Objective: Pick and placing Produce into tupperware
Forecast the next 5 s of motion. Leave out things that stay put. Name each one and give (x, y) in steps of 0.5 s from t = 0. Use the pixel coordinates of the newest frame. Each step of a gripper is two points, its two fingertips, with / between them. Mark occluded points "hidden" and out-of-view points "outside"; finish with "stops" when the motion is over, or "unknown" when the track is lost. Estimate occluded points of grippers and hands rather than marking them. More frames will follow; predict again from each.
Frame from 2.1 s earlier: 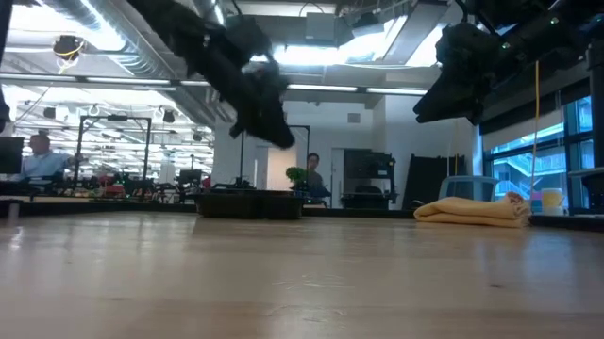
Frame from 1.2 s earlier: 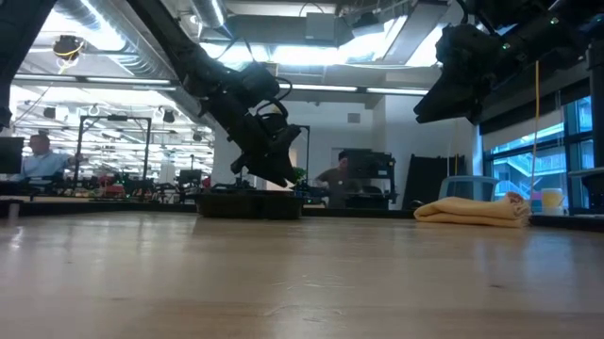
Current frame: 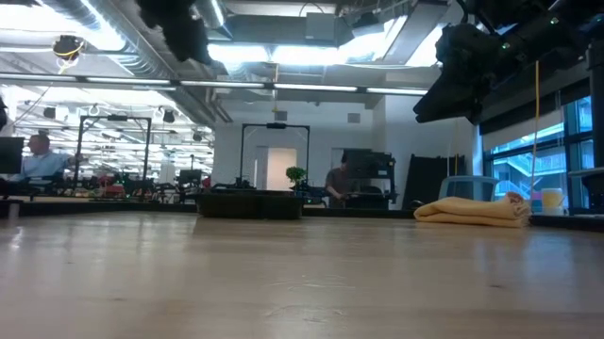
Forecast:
robot's left gripper: (209, 63)/(202, 50) (127, 49)/(80, 7) outside outside outside outside outside outside (104, 135)/(103, 135) (114, 146)/(113, 145) (108, 154)/(105, 150)

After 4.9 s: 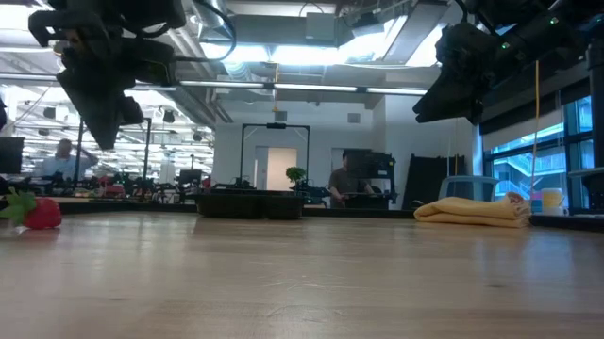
red toy strawberry: (33, 211) (33, 211) (33, 211) (33, 211) (34, 211) (35, 211) (24, 209) (139, 148) (212, 132) (235, 155) (259, 178)
robot's left gripper: (107, 148)/(105, 145) (98, 159)/(93, 150) (77, 162)/(72, 146) (54, 179)/(43, 176) (51, 208)/(36, 213) (43, 222)/(30, 227) (32, 221)/(23, 224) (126, 168)/(125, 161) (255, 107)/(261, 101) (263, 153)/(270, 150) (261, 182)/(269, 181)

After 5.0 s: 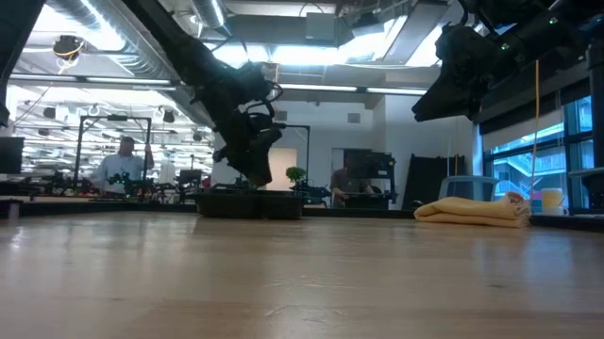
robot's left gripper: (261, 182)/(269, 181) (246, 198)/(254, 197) (248, 192)/(256, 191) (243, 189)/(257, 187) (232, 102)/(243, 95) (184, 74)/(190, 61) (163, 80)/(166, 65) (161, 112)/(167, 99) (162, 119)/(168, 107) stops
robot's right gripper: (413, 113)/(415, 120) (412, 115)/(414, 121) (411, 113)/(413, 120) (410, 112)/(412, 119) (417, 85)/(420, 92) (439, 72)/(441, 80) (453, 77)/(455, 86) (459, 84)/(460, 94) (458, 96)/(459, 104) stops

